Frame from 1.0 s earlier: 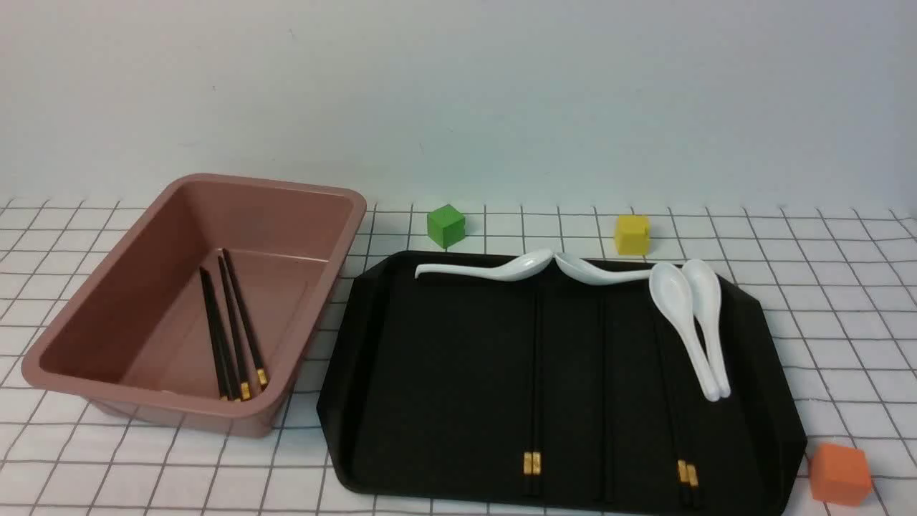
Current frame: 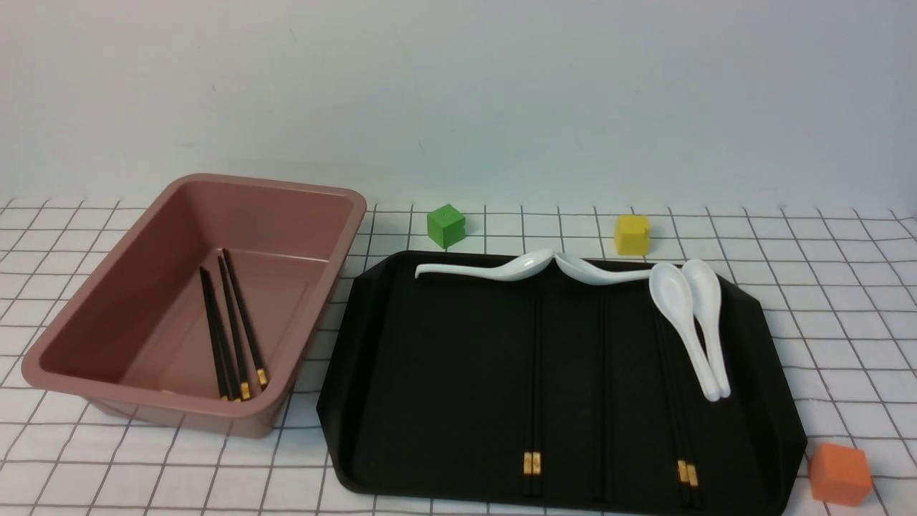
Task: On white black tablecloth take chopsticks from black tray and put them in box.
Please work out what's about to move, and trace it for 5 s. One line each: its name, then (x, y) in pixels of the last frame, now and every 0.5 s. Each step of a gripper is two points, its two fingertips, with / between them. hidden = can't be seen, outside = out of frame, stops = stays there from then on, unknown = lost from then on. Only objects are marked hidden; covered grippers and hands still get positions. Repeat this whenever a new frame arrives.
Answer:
pair of black chopsticks with gold bands: (536, 390) (536, 390) (536, 390) (536, 390) (536, 390) (530, 363) (516, 295) (212, 239) (215, 338) stops
robot's left gripper: outside outside outside (150, 490)/(150, 490) (459, 447)/(488, 445) (528, 450)/(577, 456) (512, 377)/(530, 379) (208, 316)/(226, 313) (184, 306)/(225, 299) (71, 424)/(71, 424) (42, 463)/(42, 463)

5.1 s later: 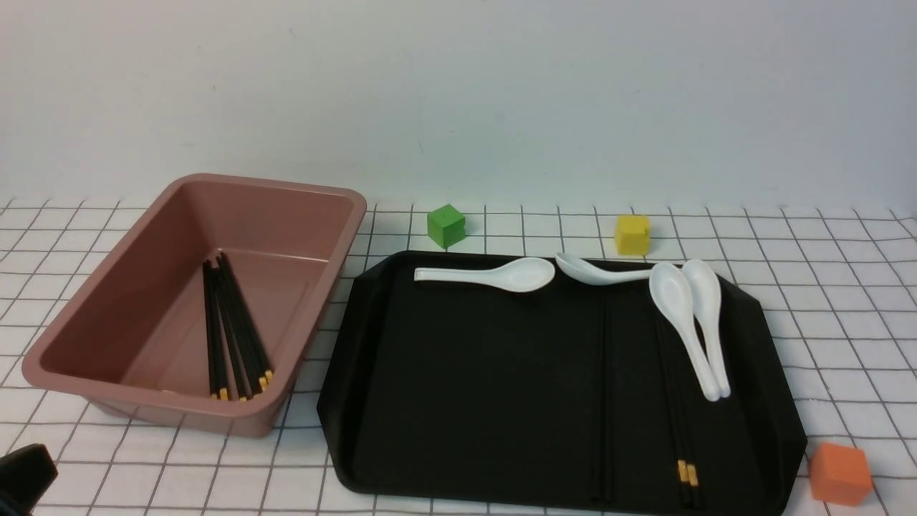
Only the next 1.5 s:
robot's left gripper: (43, 468)/(43, 468) outside outside outside

